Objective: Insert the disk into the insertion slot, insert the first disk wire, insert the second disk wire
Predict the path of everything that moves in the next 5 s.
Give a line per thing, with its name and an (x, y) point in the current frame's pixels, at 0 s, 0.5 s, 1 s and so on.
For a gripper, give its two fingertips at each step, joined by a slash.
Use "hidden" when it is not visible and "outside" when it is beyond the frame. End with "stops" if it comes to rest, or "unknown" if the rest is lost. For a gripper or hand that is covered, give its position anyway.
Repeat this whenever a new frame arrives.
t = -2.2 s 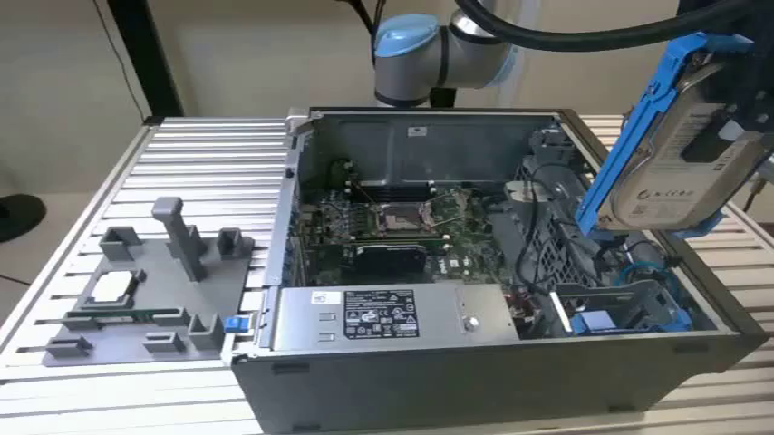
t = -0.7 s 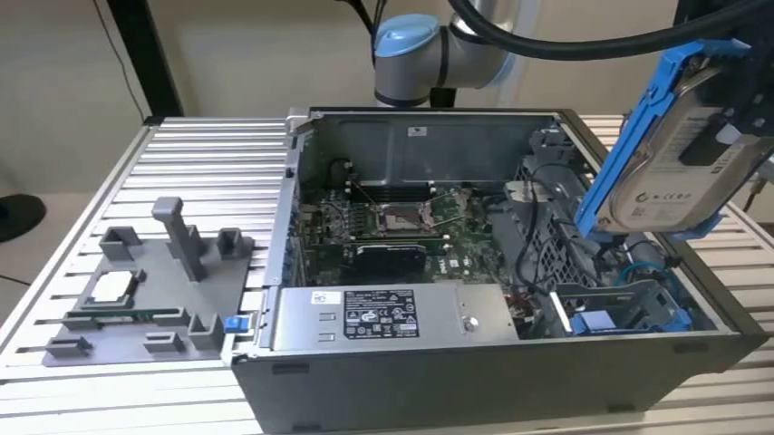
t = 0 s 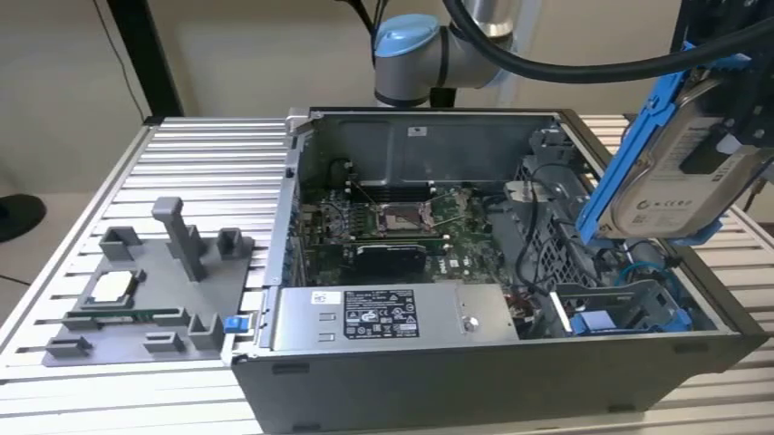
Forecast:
hard disk in blue caddy: (683, 151) (686, 156) (688, 160) (689, 163) (689, 163) (689, 165) (688, 170) (687, 176) (685, 182) (682, 188) (680, 193)
gripper: (683, 161)/(683, 161) (686, 165)/(686, 165) (688, 169)/(688, 169) (689, 171)/(689, 171) (688, 171)/(688, 171) (688, 173)/(688, 173) (686, 178)/(686, 178) (684, 186)/(684, 186) (682, 193)/(682, 193) (678, 198)/(678, 198) (676, 202)/(676, 202)

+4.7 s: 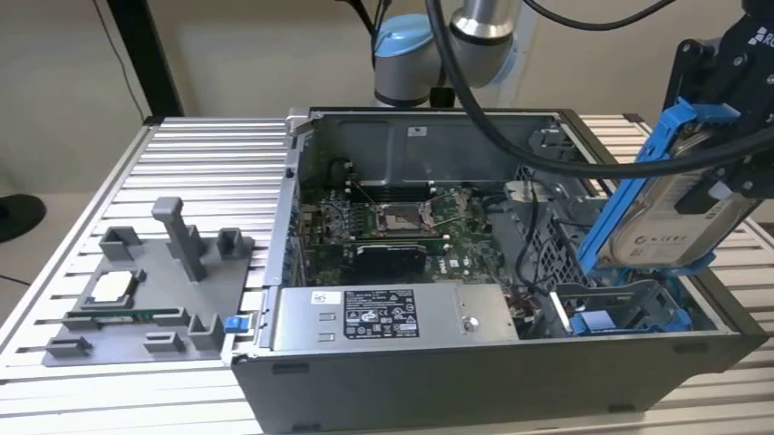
hard disk in blue caddy: (681, 191) (679, 194) (677, 196) (676, 197) (675, 200) (674, 202) (672, 205) (671, 207) (670, 209) stops
gripper: (677, 199)/(677, 199) (675, 203)/(675, 203) (674, 204)/(674, 204) (673, 205)/(673, 205) (672, 207)/(672, 207) (670, 210)/(670, 210) (668, 213)/(668, 213) (667, 213)/(667, 213) (666, 215)/(666, 215) (663, 218)/(663, 218) (662, 221)/(662, 221)

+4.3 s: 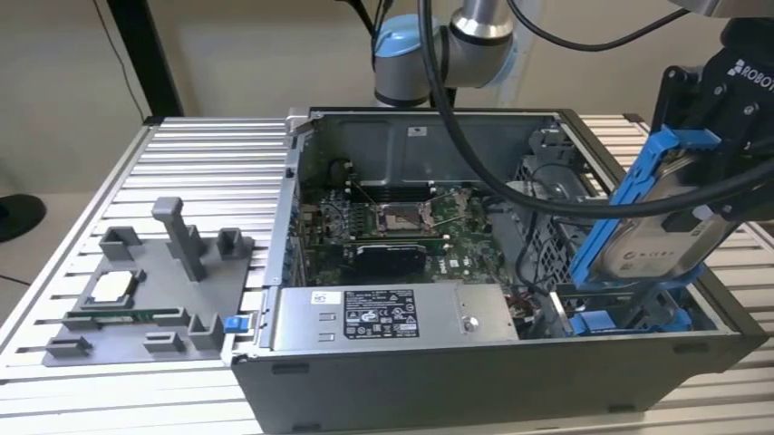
hard disk in blue caddy: (669, 210) (668, 212) (667, 214) (666, 215) (664, 218) (659, 224) (654, 230) (652, 233) (649, 238) (646, 243) (642, 250)
gripper: (664, 217)/(664, 217) (662, 220)/(662, 220) (662, 221)/(662, 221) (661, 221)/(661, 221) (660, 223)/(660, 223) (655, 229)/(655, 229) (650, 234)/(650, 234) (648, 237)/(648, 237) (646, 242)/(646, 242) (643, 247)/(643, 247) (638, 254)/(638, 254)

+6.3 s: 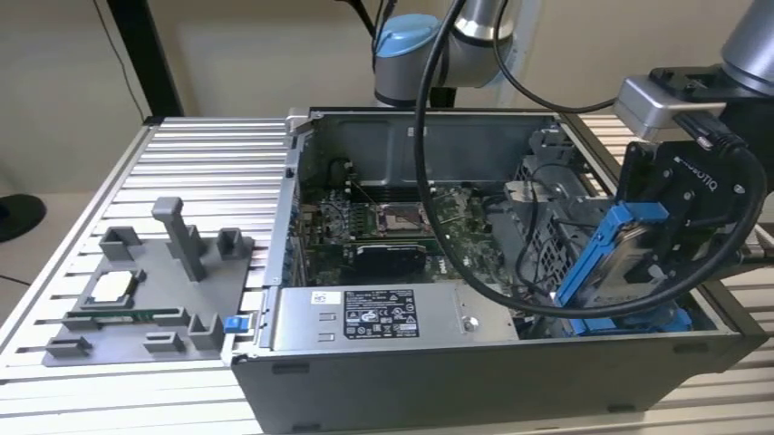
hard disk in blue caddy: (633, 263) (620, 283) (607, 302) (597, 318) stops
gripper: (628, 267)/(628, 267) (612, 224)/(664, 298) (616, 218)/(669, 292) (626, 202)/(684, 276) (630, 191)/(691, 264) (623, 183)/(681, 253) (616, 185)/(671, 254) (610, 191)/(664, 260) (602, 197)/(656, 265) (598, 196)/(652, 264) (596, 195)/(649, 260)

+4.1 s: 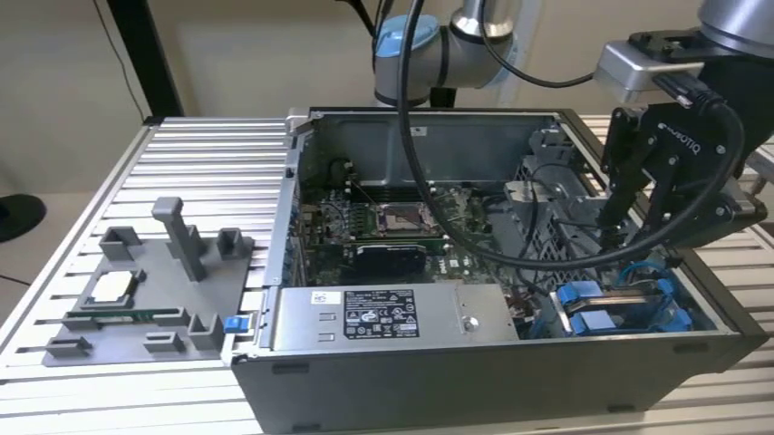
gripper: (600, 198)/(654, 265) (598, 196)/(651, 263) (596, 195)/(649, 261) (598, 196)/(651, 262) (596, 197)/(649, 262) (596, 196)/(649, 262) (596, 196)/(649, 262) (614, 236)/(614, 236) stops

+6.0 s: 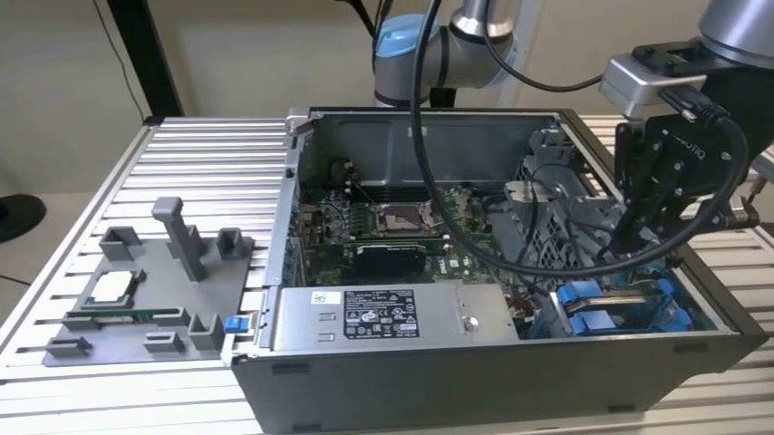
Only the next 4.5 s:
black disk cable: (596, 233) (597, 233) (599, 235) (603, 238) (607, 240) stops
gripper: (627, 240)/(627, 240) (629, 241)/(629, 241) (630, 243)/(630, 243) (639, 253)/(639, 253) (645, 258)/(645, 258) (645, 258)/(645, 258) (643, 259)/(643, 259) (646, 260)/(646, 260) (653, 261)/(653, 261) (652, 264)/(652, 264)

